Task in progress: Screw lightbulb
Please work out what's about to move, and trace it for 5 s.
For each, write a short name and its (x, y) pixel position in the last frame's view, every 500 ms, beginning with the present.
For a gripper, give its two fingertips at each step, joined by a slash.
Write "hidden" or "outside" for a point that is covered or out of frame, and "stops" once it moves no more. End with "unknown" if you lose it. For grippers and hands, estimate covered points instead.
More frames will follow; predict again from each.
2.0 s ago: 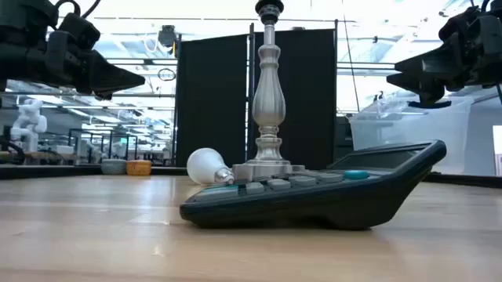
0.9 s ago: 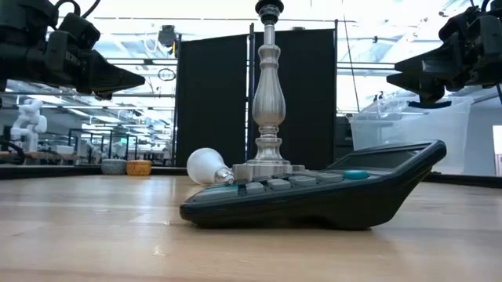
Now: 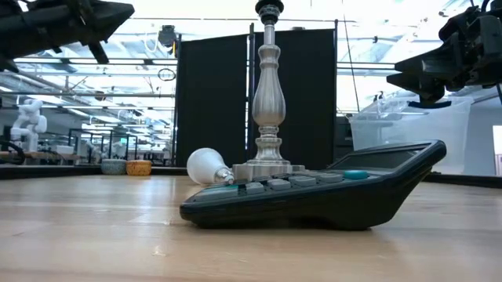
white lightbulb: (209, 167) (209, 167) (209, 167) (209, 167) (209, 167) (209, 167) (204, 167) (199, 167) (196, 167) (198, 167) (203, 168)
robot's left gripper: outside outside (206, 46)/(204, 47) (212, 102)/(206, 109) (217, 121)/(204, 131) (219, 140)/(203, 151) (228, 131)/(212, 144) (214, 122)/(203, 132) (207, 117)/(195, 129) (203, 121)/(192, 132) (191, 133)/(176, 143)

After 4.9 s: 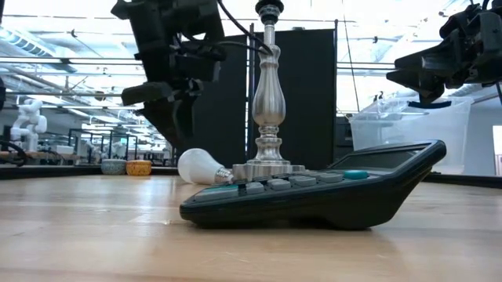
white lightbulb: (202, 168) (204, 168) (201, 167) (199, 167) (202, 167) (205, 168) (205, 167) (205, 167) (204, 167) (200, 166) (200, 140)
robot's left gripper: (192, 130)/(179, 140) (198, 132)/(182, 143) (209, 111)/(195, 127) (207, 108)/(196, 126) (202, 123)/(187, 135) (212, 142)/(195, 151) (204, 164)/(184, 173) (211, 164)/(191, 173) (204, 166)/(188, 172) (201, 165)/(184, 173) (201, 140)/(187, 148)

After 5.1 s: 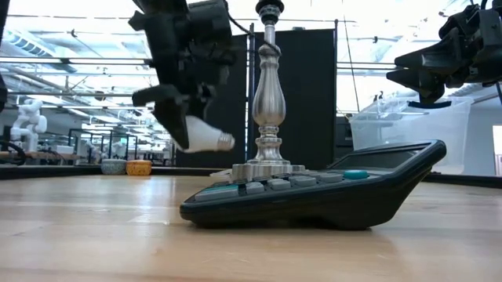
white lightbulb: (200, 134) (205, 76) (213, 42) (221, 5) hidden hidden hidden hidden (234, 0) hidden hidden
robot's left gripper: (202, 131)/(189, 137) (206, 73)/(200, 77) (217, 37)/(216, 38) outside/(221, 15) outside outside outside outside outside outside outside
robot's right gripper: (394, 62)/(386, 75) (394, 62)/(386, 75) (394, 52)/(386, 66) (394, 52)/(386, 66) (394, 50)/(386, 65) (403, 12)/(393, 31) outside/(402, 11) (400, 12)/(398, 13) stops

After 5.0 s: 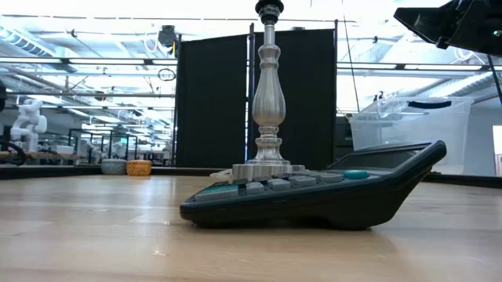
robot's right gripper: (396, 12)/(394, 13) (396, 12)/(394, 13) (396, 11)/(394, 14) (395, 15)/(392, 19) (394, 19)/(391, 22) (393, 22)/(389, 25) stops

